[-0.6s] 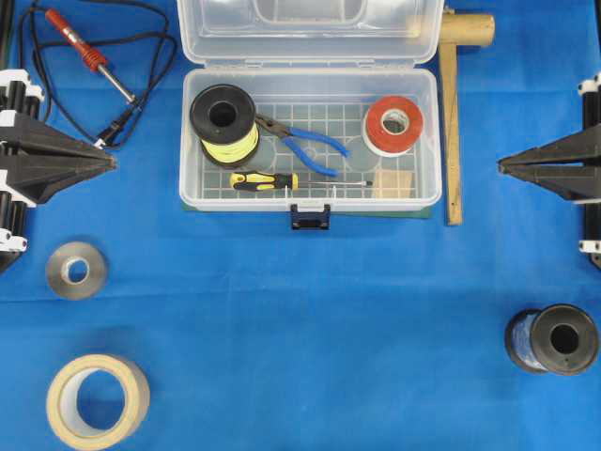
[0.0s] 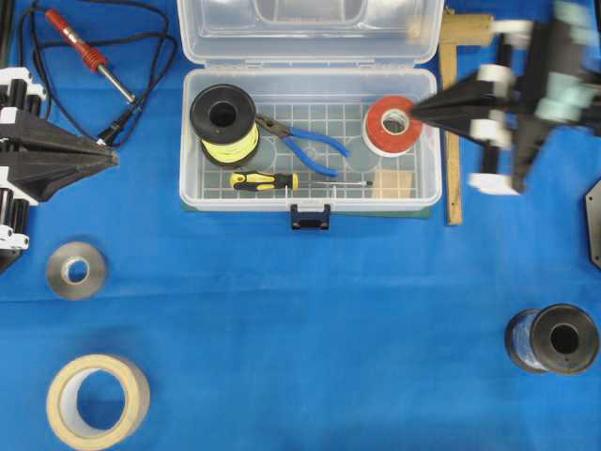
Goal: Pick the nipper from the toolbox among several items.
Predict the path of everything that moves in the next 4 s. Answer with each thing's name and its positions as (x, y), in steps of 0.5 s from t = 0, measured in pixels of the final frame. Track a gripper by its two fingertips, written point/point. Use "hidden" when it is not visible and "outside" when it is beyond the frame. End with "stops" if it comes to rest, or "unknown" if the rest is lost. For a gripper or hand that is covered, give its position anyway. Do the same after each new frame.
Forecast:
blue-handled nipper pliers: (302, 145) (302, 145) (302, 145) (302, 145) (308, 121) (307, 182) (300, 314) stops
robot's left gripper: (108, 152)/(107, 158) (116, 153)/(115, 158) (126, 156)/(126, 162) (131, 158)/(130, 163) (131, 157)/(130, 162) (131, 152)/(131, 157) stops
robot's right gripper: (413, 118)/(415, 110) (326, 136)/(336, 86) (311, 157)/(319, 113) (310, 143)/(312, 130) (320, 96)/(324, 81) (326, 202)/(327, 184) (315, 309)/(315, 294) (315, 318)/(317, 289) (345, 285)/(346, 220)

